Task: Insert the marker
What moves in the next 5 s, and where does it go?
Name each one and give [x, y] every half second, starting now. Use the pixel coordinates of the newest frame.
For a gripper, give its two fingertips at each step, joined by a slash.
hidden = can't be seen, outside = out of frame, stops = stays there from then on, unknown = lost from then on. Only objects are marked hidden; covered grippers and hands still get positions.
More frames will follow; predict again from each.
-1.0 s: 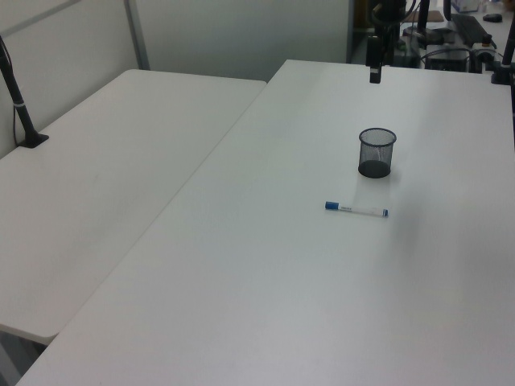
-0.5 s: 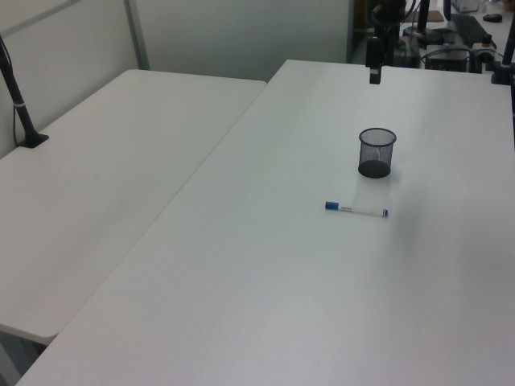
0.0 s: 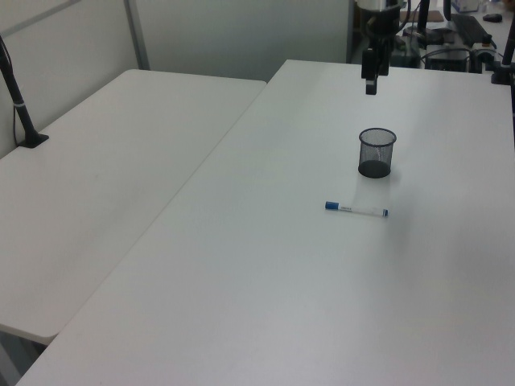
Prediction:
white marker with blue cap: [356, 210] [356, 210] [356, 210] [356, 210] [356, 210] [349, 201] [341, 162] [355, 108] [364, 123] [369, 139] [372, 147]
gripper: [382, 77]/[371, 94] [373, 115]/[365, 135] [360, 161]/[354, 181] [348, 196]/[345, 210] [343, 205]/[340, 214] [341, 207]/[340, 211] [327, 156]/[325, 160] [344, 98]/[341, 100] [354, 112]/[351, 115] [358, 114]/[355, 117] [363, 104]/[350, 117]

